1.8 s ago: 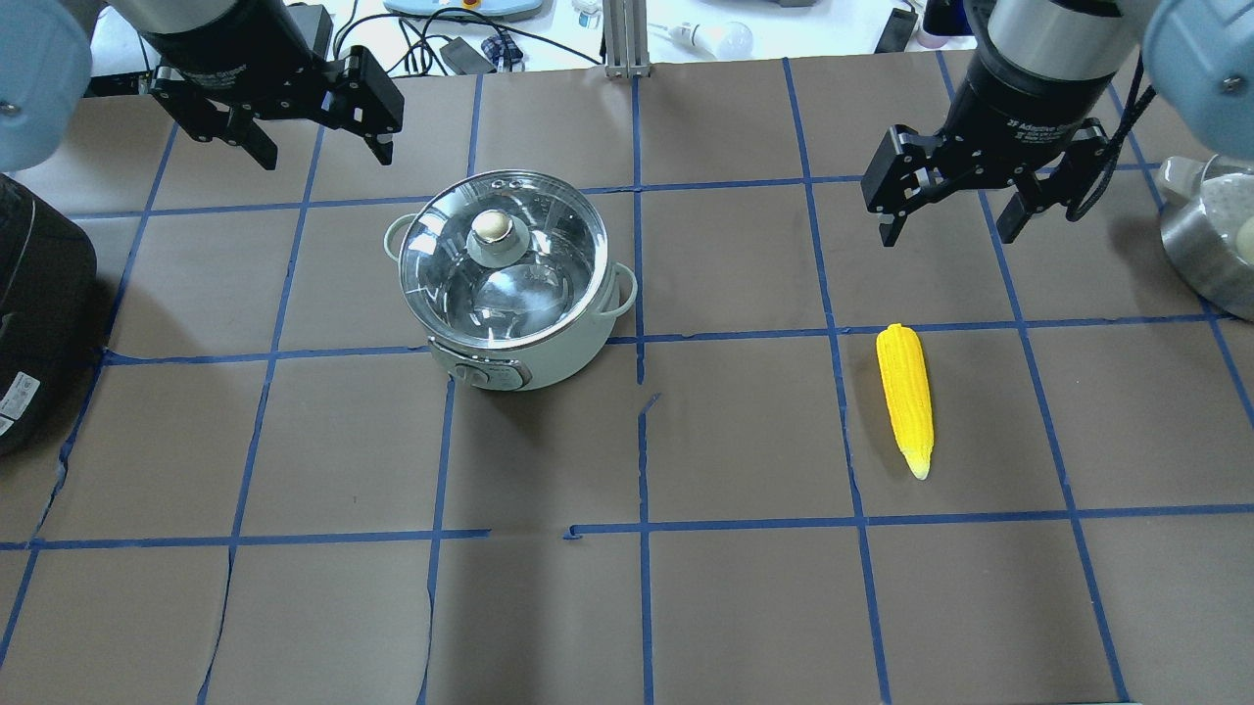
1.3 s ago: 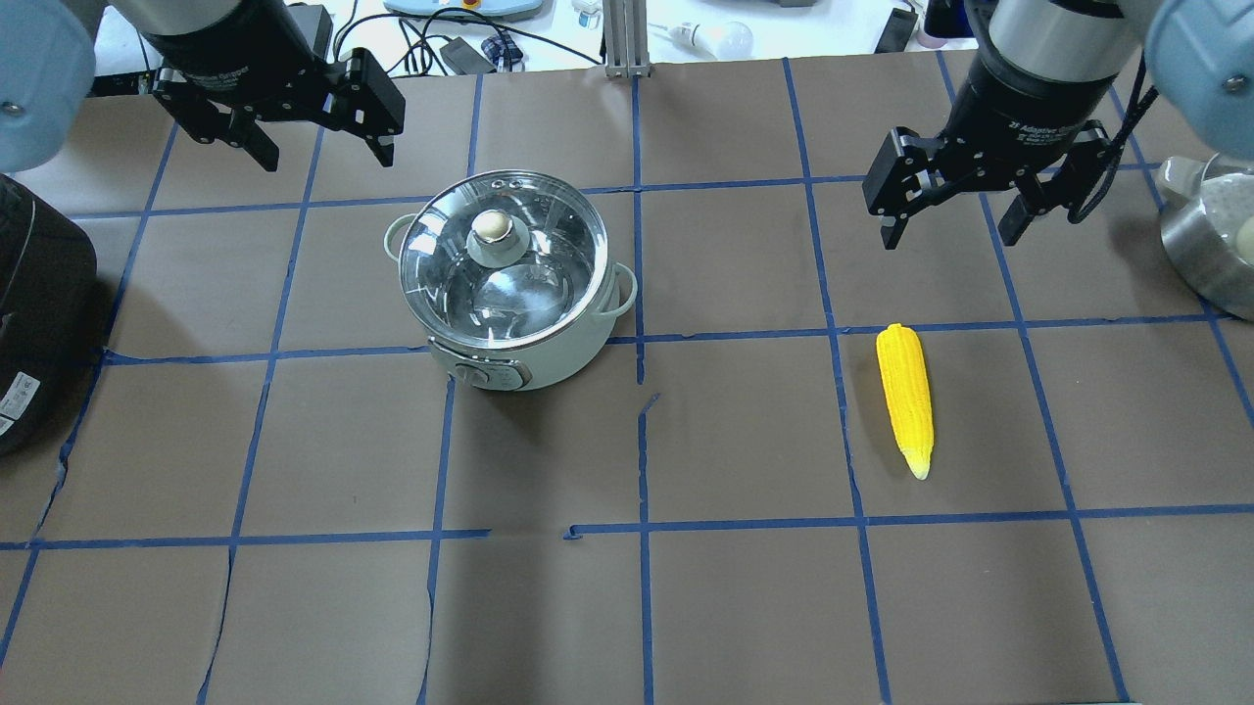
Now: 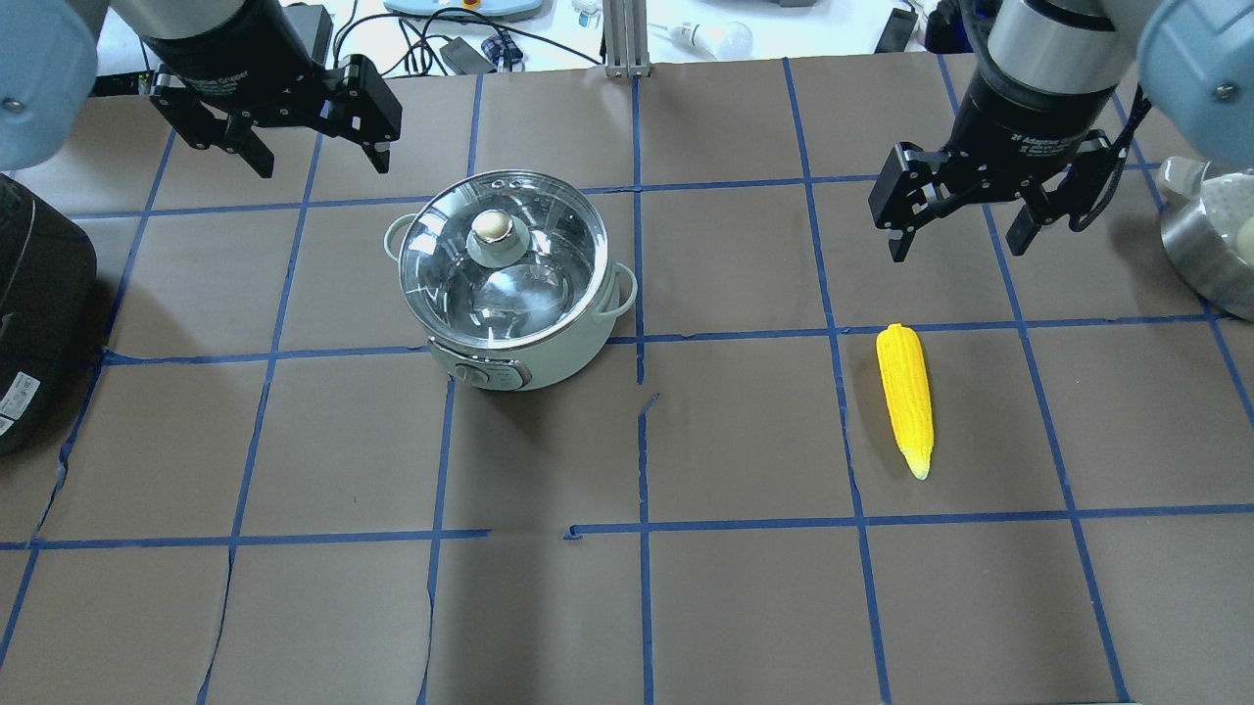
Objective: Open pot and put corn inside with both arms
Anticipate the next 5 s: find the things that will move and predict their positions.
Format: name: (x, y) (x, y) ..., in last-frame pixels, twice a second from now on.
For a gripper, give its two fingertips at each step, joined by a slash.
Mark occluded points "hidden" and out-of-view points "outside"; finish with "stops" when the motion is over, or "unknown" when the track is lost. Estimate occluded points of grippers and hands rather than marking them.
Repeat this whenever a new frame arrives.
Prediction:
glass pot lid: (502, 259) (502, 259) (502, 259) (502, 259) (504, 260) (490, 259) (426, 247) (362, 235) (294, 251) (255, 289) (272, 309)
yellow corn cob: (905, 398) (905, 398) (905, 398) (905, 398) (905, 398) (905, 398) (905, 398) (905, 398) (905, 398) (906, 392) (896, 355)
robot's left gripper: (276, 170)/(382, 164) (340, 185)/(437, 171) (426, 196)/(510, 186) (450, 226)/(528, 220) (460, 235)/(530, 229) (474, 241)/(525, 236) (479, 238)/(520, 233) (381, 192)/(426, 187) (234, 225)/(276, 221) (225, 266)/(261, 265) (246, 291)/(280, 289)
robot's right gripper: (898, 253)/(1006, 248) (896, 253)/(1005, 248) (896, 254)/(1004, 249) (902, 244)/(1012, 240) (892, 259)/(998, 260) (887, 278)/(984, 281) (877, 327)/(962, 331) (878, 366)/(954, 367) (873, 380)/(946, 381) (874, 385)/(934, 386) (890, 347)/(918, 349)

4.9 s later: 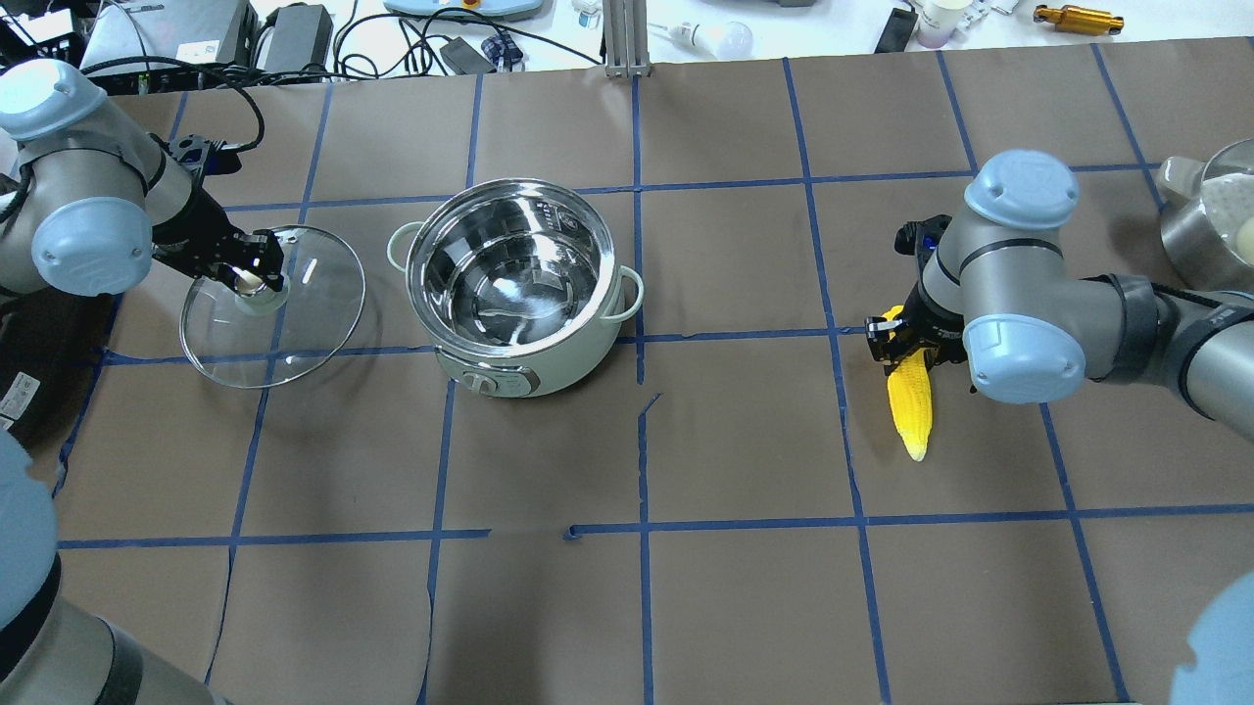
yellow corn cob: (907, 382) (863, 275) (706, 221) (563, 216) (528, 244) (514, 269) (518, 281) stops
robot's left gripper: (244, 286)/(278, 284) (244, 295)/(279, 293) (239, 299)/(274, 297) (225, 303)/(275, 301) (206, 291)/(275, 287) (192, 278)/(268, 275) (202, 271)/(288, 263) (240, 262)/(338, 250) (281, 227)/(388, 216) (278, 214)/(387, 205) (274, 212)/(383, 202)
robot's right gripper: (888, 368)/(919, 369) (852, 258)/(881, 261) (677, 178)/(707, 182) (550, 198)/(579, 198) (512, 223)/(540, 223) (482, 242)/(543, 237) (483, 213)/(563, 206) (626, 158)/(714, 162) (788, 212)/(884, 214) (864, 244)/(966, 244) (884, 250)/(991, 247)

